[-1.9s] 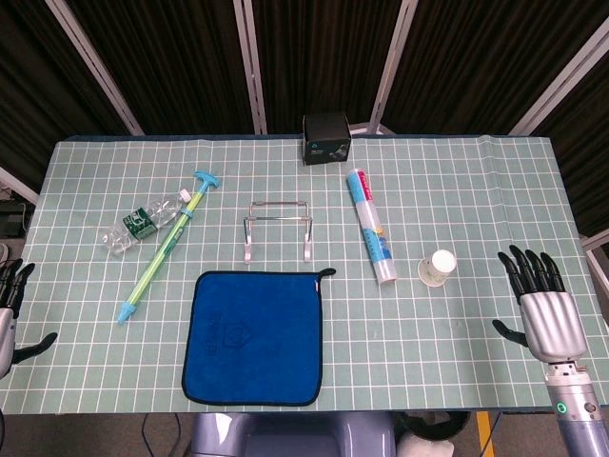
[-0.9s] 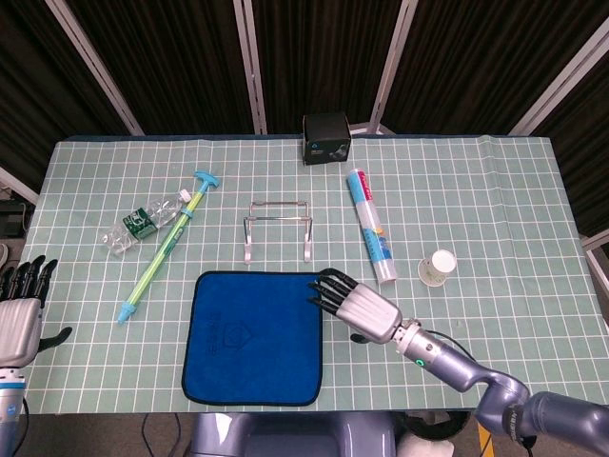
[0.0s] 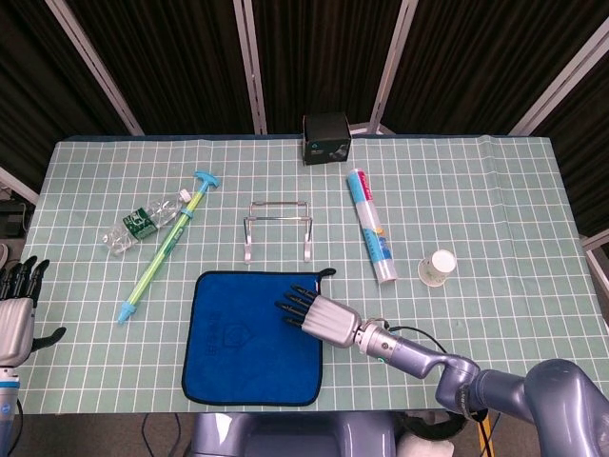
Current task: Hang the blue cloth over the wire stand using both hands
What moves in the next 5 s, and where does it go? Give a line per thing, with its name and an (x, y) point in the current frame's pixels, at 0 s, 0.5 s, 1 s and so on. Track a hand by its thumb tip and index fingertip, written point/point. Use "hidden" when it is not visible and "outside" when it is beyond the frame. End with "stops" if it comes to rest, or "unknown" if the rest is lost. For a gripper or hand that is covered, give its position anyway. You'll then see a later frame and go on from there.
left robot hand: (65, 328)/(49, 260) (66, 328)/(50, 261) (66, 329)/(51, 261) (87, 324)/(85, 258) (139, 324)/(159, 287) (173, 333)/(196, 308) (192, 332)/(212, 314) (201, 328)/(217, 316) (208, 324)/(220, 313) (213, 322)/(224, 315) (215, 322)/(224, 317)
right robot hand: (308, 330)/(283, 319) (297, 329)/(275, 318) (296, 329)/(285, 321) (295, 329)/(288, 326) (294, 329)/(287, 327) (293, 328)/(286, 326) (296, 328)/(290, 326) (297, 328)/(292, 326) stops

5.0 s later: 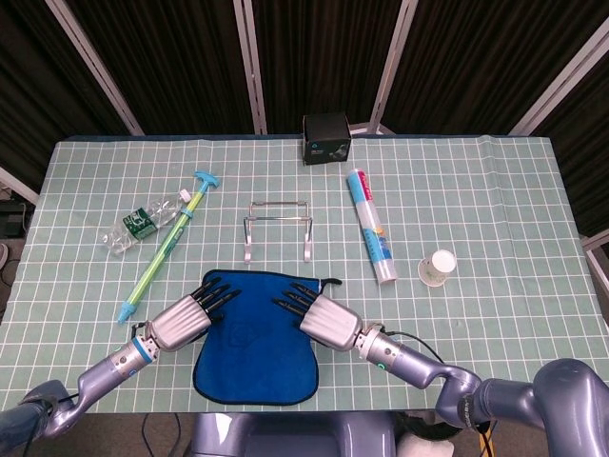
blue cloth: (257, 337) (261, 331) (264, 297) (266, 250) (269, 212) (272, 217) (272, 227) (272, 234) stops
left robot hand: (215, 322)/(224, 317) (217, 316)/(226, 310) (217, 277)/(226, 267) (211, 227)/(219, 214) (206, 194)/(212, 181) (205, 198)/(210, 188) (210, 210)/(216, 200) (212, 218)/(219, 209) (206, 225)/(212, 199) (184, 238)/(187, 183) (141, 254)/(136, 194)
right robot hand: (301, 328)/(294, 324) (301, 324)/(294, 318) (304, 285)/(293, 273) (311, 228)/(302, 213) (325, 188)/(320, 173) (332, 197)/(328, 183) (329, 208)/(324, 196) (326, 216)/(320, 205) (324, 225)/(314, 199) (340, 241)/(322, 186) (400, 264)/(389, 197)

